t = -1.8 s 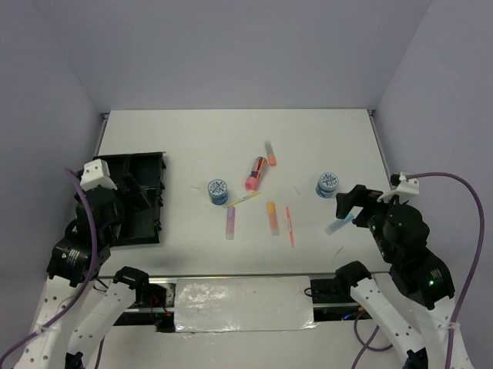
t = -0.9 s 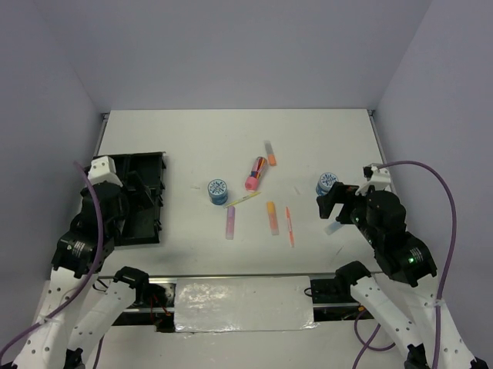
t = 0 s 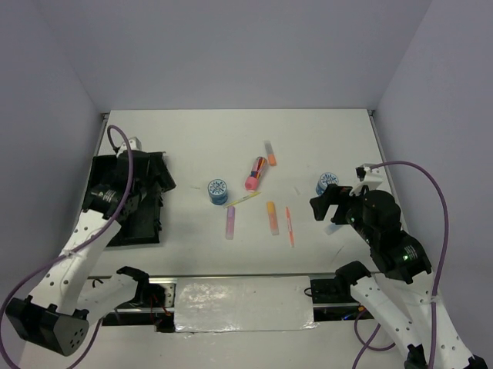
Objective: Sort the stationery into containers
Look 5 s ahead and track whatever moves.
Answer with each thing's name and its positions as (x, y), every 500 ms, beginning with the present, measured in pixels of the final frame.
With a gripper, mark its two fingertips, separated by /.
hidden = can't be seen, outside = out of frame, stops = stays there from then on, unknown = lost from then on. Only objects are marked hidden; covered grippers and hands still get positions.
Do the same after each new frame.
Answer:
clear pen cap: (195, 188) (195, 188) (195, 188) (195, 188) (195, 188) (195, 188) (206, 181) (236, 212) (250, 224) (251, 222) (251, 218)
robot's left gripper: (147, 190)/(172, 180) (161, 171)/(185, 159) (183, 188)/(197, 174) (187, 190)/(196, 181) (187, 192)/(195, 185) (191, 189)/(191, 189) (201, 180)/(202, 180) (238, 205)/(239, 206) (252, 219)/(252, 221) (253, 217)/(253, 218) (250, 219)/(250, 221)
robot's right gripper: (312, 199)/(338, 200) (309, 202)/(334, 202) (307, 204)/(331, 203) (303, 206)/(327, 203) (302, 206)/(325, 204) (302, 206)/(325, 204) (291, 211)/(309, 204) (263, 224)/(265, 212) (245, 234)/(245, 222) (245, 233)/(246, 221) (258, 231)/(261, 217)

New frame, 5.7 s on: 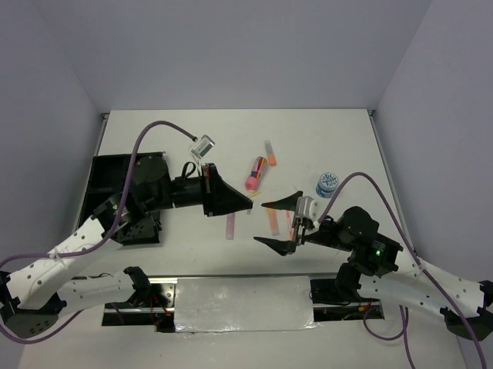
clear pen cap: (250, 210) (250, 212) (250, 217) (250, 220) (251, 213) (252, 206) (253, 200) (255, 199) (256, 200) (255, 200) (252, 208)
robot's left gripper: (252, 204)/(253, 204) (250, 212)/(251, 212) (252, 213)/(252, 214) (252, 215)/(253, 215) (252, 216)/(253, 216) (242, 209)/(258, 212) (241, 195)/(252, 204) (244, 193)/(256, 200) (252, 200)/(257, 205) (255, 202)/(257, 203) (254, 207)/(255, 209)
robot's right gripper: (254, 236)/(261, 205) (250, 231)/(260, 197) (246, 230)/(253, 200) (245, 226)/(250, 208) (246, 225)/(249, 211) (248, 215)/(253, 202) (248, 202)/(255, 191) (247, 203)/(255, 192) (244, 205)/(253, 194) (244, 204)/(253, 193) (241, 218)/(260, 190)

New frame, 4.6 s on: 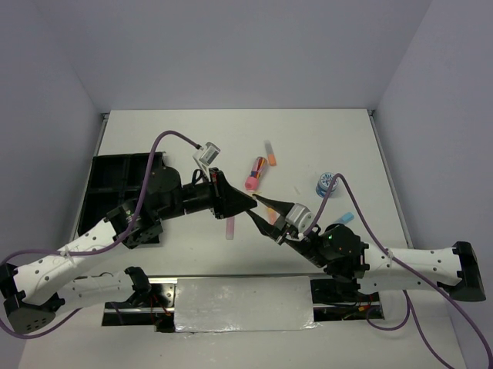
clear pen cap: (255, 200) (251, 210) (239, 232) hidden hidden hidden hidden (253, 217) (244, 221) stops
robot's left gripper: (255, 202)/(257, 203) (252, 210)/(253, 212) (243, 228)/(244, 231) (253, 219)/(255, 222) (250, 215)/(252, 219) (249, 216)/(251, 220) (244, 205)/(255, 231) (235, 209)/(246, 243) (237, 211)/(245, 242) (240, 214)/(246, 237) (243, 219)/(246, 230)
robot's right gripper: (244, 204)/(253, 193) (244, 223)/(262, 194) (271, 213)/(282, 195) (246, 207)/(260, 206) (248, 213)/(256, 212) (247, 214)/(249, 214) (246, 216)/(246, 216) (261, 211)/(261, 211) (249, 214)/(249, 214) stops

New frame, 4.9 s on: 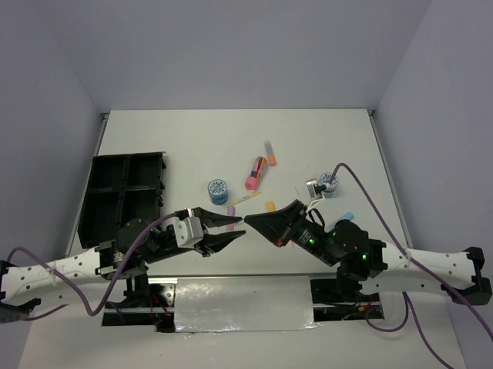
clear pen cap: (240, 222) (241, 222) (239, 226) (237, 224) (235, 223) (234, 221) (235, 221) (236, 220) (218, 199) (205, 190) (195, 187)
robot's left gripper: (243, 219)/(246, 231) (245, 221)/(245, 223) (241, 225)/(242, 227) (239, 224)/(239, 226) (236, 222)/(237, 223) (236, 221)/(237, 223) (236, 220)/(236, 222) (237, 220)/(237, 221) (218, 201)/(219, 202) (195, 187)/(196, 188) (185, 184)/(186, 184)
robot's right gripper: (246, 216)/(246, 216) (245, 216)/(245, 216) (244, 221)/(244, 221) (241, 220)/(241, 220) (238, 218)/(238, 218) (238, 218)/(238, 218) (236, 217)/(236, 217) (234, 221)/(235, 219) (268, 206)/(279, 204) (278, 207)/(300, 208) (282, 216)/(298, 215)

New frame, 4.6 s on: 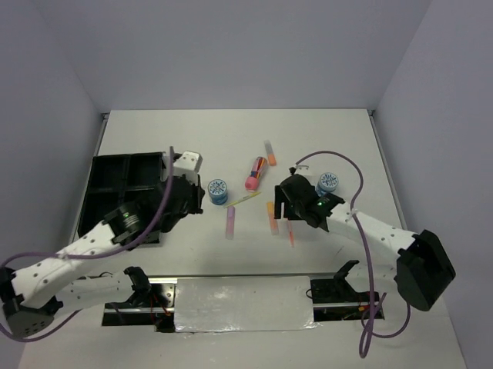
clear pen cap: (203, 188) (193, 186) (183, 184) (193, 189) (208, 215) (223, 242) (228, 246) (231, 248) stops
thin orange pen: (290, 227) (291, 227) (292, 227) (290, 220) (278, 234) (265, 251) (264, 254) stops
robot's left gripper: (201, 190)/(202, 191) (183, 184)/(185, 184) (180, 186)/(182, 186) (189, 190)/(190, 191) (221, 224)/(221, 225) (222, 243)/(222, 245) (226, 246)/(226, 247) (229, 248)/(229, 249) stops
robot's right gripper: (277, 211)/(299, 211) (283, 218)/(298, 217) (290, 222)/(294, 222) (292, 218)/(292, 218) (256, 259)/(256, 259) (261, 251)/(261, 251) (259, 255)/(259, 255) stops

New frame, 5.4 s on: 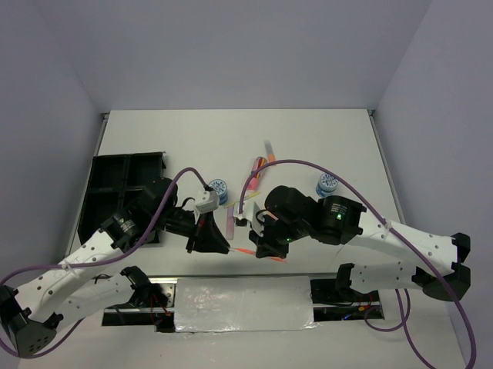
clear pen cap: (232, 249) (232, 249) (231, 250) (230, 247) (230, 243) (228, 244) (228, 244) (230, 243) stops
robot's left gripper: (229, 249)/(229, 250) (229, 249)/(229, 250) (229, 250)/(229, 251) (228, 250)/(228, 251) (227, 243)/(227, 244) (225, 243)/(225, 244) (226, 247)/(226, 248) (227, 242)/(227, 244) stops
robot's right gripper: (257, 254)/(257, 254) (256, 253)/(256, 253) (255, 253)/(255, 253) (254, 255)/(254, 255) (250, 255)/(250, 255) (255, 251)/(255, 251) (256, 248)/(256, 248) (256, 249)/(256, 249) (256, 248)/(256, 248) (253, 246)/(253, 246) (254, 243)/(254, 243)

